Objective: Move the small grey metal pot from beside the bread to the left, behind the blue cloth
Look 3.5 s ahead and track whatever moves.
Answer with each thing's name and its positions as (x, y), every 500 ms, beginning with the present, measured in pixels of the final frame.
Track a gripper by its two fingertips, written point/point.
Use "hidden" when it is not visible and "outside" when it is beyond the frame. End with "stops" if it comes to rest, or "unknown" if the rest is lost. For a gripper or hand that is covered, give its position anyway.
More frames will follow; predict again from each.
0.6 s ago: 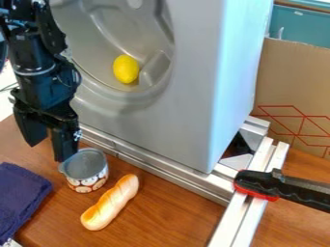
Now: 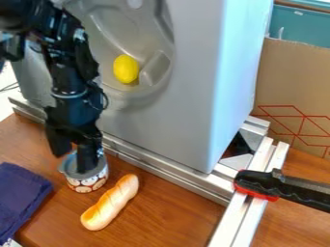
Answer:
small grey metal pot with patterned sides: (85, 171) (85, 170) (84, 169) (67, 160) (49, 150) (41, 149) (38, 152) (38, 154)
black robot gripper: (60, 155)/(85, 172) (64, 162)/(89, 177) (68, 170)/(92, 183) (51, 161)/(76, 173) (34, 153)/(60, 164) (27, 151)/(53, 163) (12, 154)/(44, 168) (15, 164)/(48, 180)

